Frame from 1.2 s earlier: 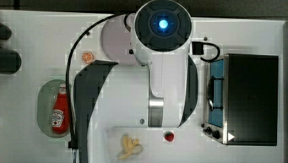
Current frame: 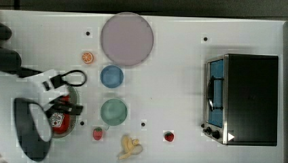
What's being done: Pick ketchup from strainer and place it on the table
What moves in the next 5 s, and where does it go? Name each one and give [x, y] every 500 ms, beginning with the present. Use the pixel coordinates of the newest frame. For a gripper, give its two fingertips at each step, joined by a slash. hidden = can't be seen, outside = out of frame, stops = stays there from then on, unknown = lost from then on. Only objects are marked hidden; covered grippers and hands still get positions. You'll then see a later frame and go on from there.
red ketchup bottle: [61, 109] [61, 109] [61, 109] [61, 109] [61, 109] [60, 108] [54, 106] [39, 97] [68, 64] hidden hidden
gripper: [75, 108]/[49, 102] [45, 114]/[19, 114] [58, 114]/[36, 113] [67, 117]/[47, 115] [70, 116]/[52, 114] [65, 114]/[52, 112] [58, 115]/[43, 113] [33, 112]/[16, 108] [60, 78]/[43, 71] [134, 59]/[119, 51] [172, 70]/[159, 61]

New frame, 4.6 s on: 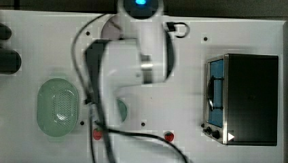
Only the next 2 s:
gripper: [151, 60]/[137, 51] [173, 75]/[159, 67] [161, 86]/[148, 80] [160, 89]/[147, 82] [166, 91]/[149, 82]

